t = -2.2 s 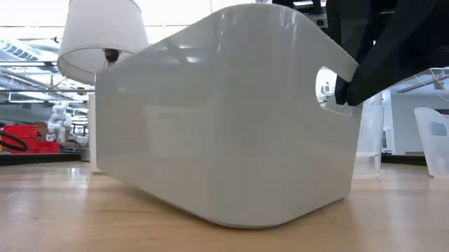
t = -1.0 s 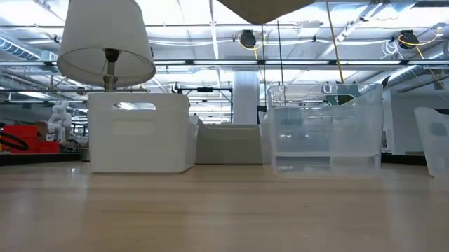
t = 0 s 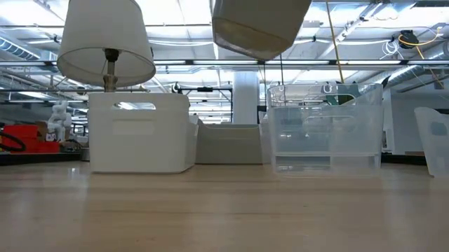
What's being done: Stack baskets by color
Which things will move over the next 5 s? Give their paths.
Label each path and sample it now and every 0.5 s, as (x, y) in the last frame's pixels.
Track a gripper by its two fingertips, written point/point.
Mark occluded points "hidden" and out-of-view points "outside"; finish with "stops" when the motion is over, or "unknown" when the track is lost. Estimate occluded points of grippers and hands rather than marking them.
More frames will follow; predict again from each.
grey plastic basket: (262, 14) (261, 18) (262, 20) (265, 15) (260, 14) (286, 6) (279, 8) (275, 13) (286, 10) (293, 13) (300, 15)

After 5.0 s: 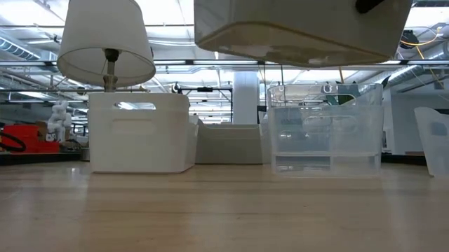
grey plastic basket: (300, 15) (290, 20) (280, 25) (272, 30) (272, 31) (271, 32) (271, 33) (277, 34) (279, 32) (278, 28) (258, 17)
right gripper: (360, 12)/(363, 11) (352, 9)/(352, 8) (344, 7)/(342, 6) (339, 6)/(335, 4) (344, 7)/(339, 6) (343, 9)/(339, 8) (340, 14)/(336, 12) (336, 20)/(337, 19) (325, 18)/(327, 17) (308, 11)/(311, 10) outside

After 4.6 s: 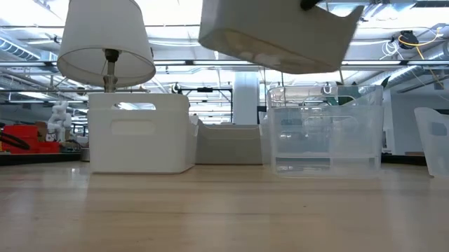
grey plastic basket: (277, 27) (253, 15) (237, 28) (233, 75) (233, 97) (234, 106) (229, 106) (229, 106) (230, 106) (231, 106) (232, 115)
right gripper: (304, 9)/(307, 8) outside (235, 20)/(237, 20) (232, 68)/(234, 67) (230, 92)/(232, 90) (233, 100)/(235, 99) (229, 99)/(231, 98) (229, 99)/(231, 98) (229, 99)/(231, 98) (231, 100)/(233, 99) (233, 108)/(235, 107)

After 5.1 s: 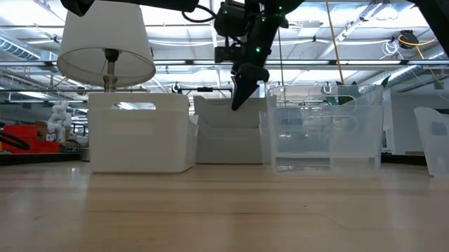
grey plastic basket: (232, 118) (232, 130) stops
right gripper: (234, 110)/(235, 109) (236, 111)/(233, 108) (261, 39)/(259, 37) (288, 71)/(285, 69) (277, 114)/(275, 112) (270, 115)/(268, 113) (286, 94)/(284, 92) (311, 64)/(309, 62) outside outside outside
left gripper: (193, 11)/(198, 1) (193, 11)/(198, 1) (193, 11)/(198, 1) (195, 8)/(200, 1) (199, 5)/(203, 0) (200, 3)/(203, 0) (201, 4)/(203, 0) outside outside outside outside

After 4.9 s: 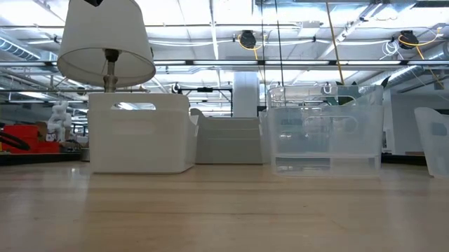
clear plastic basket: (442, 143) (441, 144) (439, 144) (434, 145) (435, 145) (419, 103) (399, 62) (363, 32) (322, 15) (319, 27) (317, 43)

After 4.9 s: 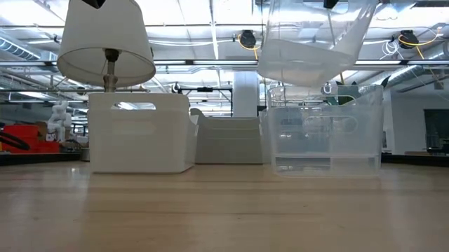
clear plastic basket: (317, 38) (317, 62) (319, 73) (322, 92) (325, 107) stops
right gripper: (330, 8)/(326, 7) (328, 40)/(324, 39) (330, 55)/(325, 54) (342, 55)/(333, 56) (348, 50)/(321, 55) (343, 41)/(311, 49) outside outside outside outside outside

